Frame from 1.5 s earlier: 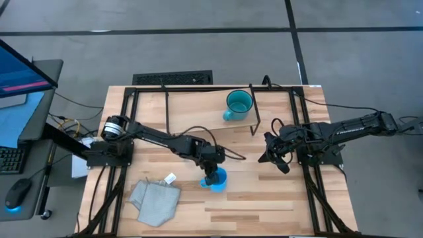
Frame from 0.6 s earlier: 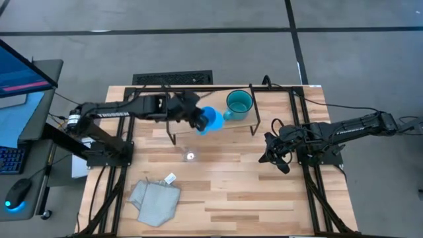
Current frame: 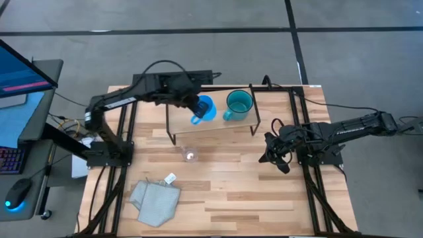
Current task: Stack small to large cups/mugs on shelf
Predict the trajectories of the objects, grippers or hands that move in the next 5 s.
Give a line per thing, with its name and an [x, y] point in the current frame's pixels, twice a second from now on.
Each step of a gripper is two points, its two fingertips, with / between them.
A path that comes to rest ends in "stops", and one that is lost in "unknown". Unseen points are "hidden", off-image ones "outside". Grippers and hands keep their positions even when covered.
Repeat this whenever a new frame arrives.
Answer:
robot's left gripper: [197, 99]/[197, 99] [199, 100]/[199, 100] [201, 98]/[201, 98] [203, 100]/[203, 100] [202, 101]/[204, 102] [204, 101]/[209, 104] [204, 98]/[208, 102] [193, 90]/[198, 94] [182, 89]/[187, 94] [165, 98]/[170, 103] [176, 126]/[179, 131]

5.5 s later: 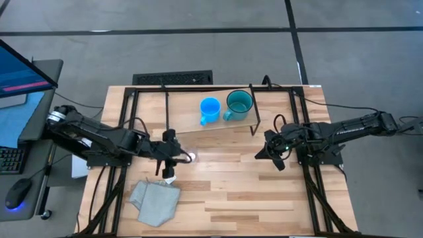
small clear glass cup: [190, 154] [190, 154] [190, 154] [189, 154] [189, 153] [188, 153] [184, 125] [181, 109] [181, 111] stops
robot's left gripper: [187, 152]/[187, 159] [188, 156]/[187, 162] [188, 154]/[187, 160] [187, 156]/[186, 161] [188, 162]/[188, 162] [189, 156]/[189, 156] [180, 124]/[180, 124] [189, 108]/[189, 108] stops
robot's right gripper: [255, 158]/[255, 158] [255, 157]/[255, 157] [255, 157]/[255, 157] [255, 157]/[255, 157] [255, 157]/[255, 157] [254, 156]/[254, 156] [253, 154]/[253, 154] [254, 155]/[254, 154] [257, 161]/[257, 161] [259, 165]/[259, 164] [260, 166]/[260, 165]

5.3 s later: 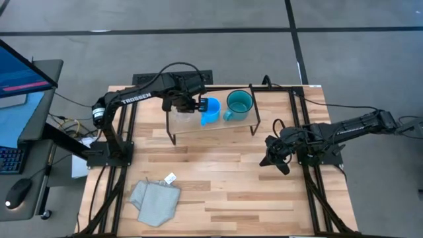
robot's left gripper: [191, 110]/[191, 110] [191, 111]/[191, 111] [196, 109]/[197, 109] [192, 110]/[195, 110] [192, 111]/[195, 112] [193, 113]/[197, 113] [190, 112]/[196, 113] [186, 114]/[191, 115] [187, 117]/[193, 118] [188, 113]/[194, 114] [193, 115]/[198, 116]

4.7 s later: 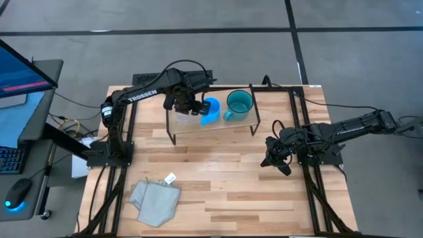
robot's left gripper: [189, 114]/[195, 115] [192, 116]/[198, 117] [192, 114]/[197, 115] [192, 114]/[197, 115] [191, 114]/[196, 116] [193, 115]/[193, 115] [192, 117]/[192, 117] [191, 116]/[191, 117] [190, 117]/[193, 119] [191, 107]/[194, 110] [179, 88]/[182, 90]

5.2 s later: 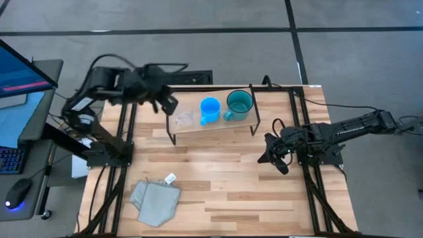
robot's left gripper: [172, 88]/[173, 90] [163, 108]/[163, 108] [175, 130]/[175, 130] [173, 140]/[173, 140] [174, 133]/[174, 133] [174, 126]/[174, 126] [173, 127]/[173, 127] [173, 141]/[173, 141] [172, 144]/[172, 144] stops
robot's right gripper: [258, 162]/[258, 162] [254, 159]/[254, 158] [251, 156]/[251, 155] [251, 151]/[251, 151] [252, 141]/[252, 140] [253, 132]/[253, 132] [253, 131]/[253, 131] [253, 131]/[253, 131] [253, 131]/[253, 131] [253, 136]/[253, 135] [256, 143]/[256, 142]

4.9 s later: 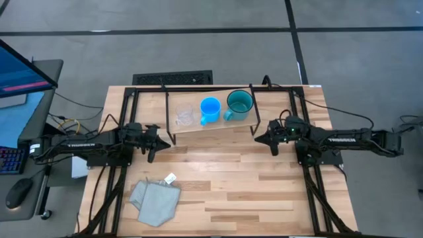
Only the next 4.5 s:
robot's right gripper: [255, 140]/[255, 140] [260, 147]/[260, 147] [260, 146]/[260, 146] [261, 141]/[261, 140] stops

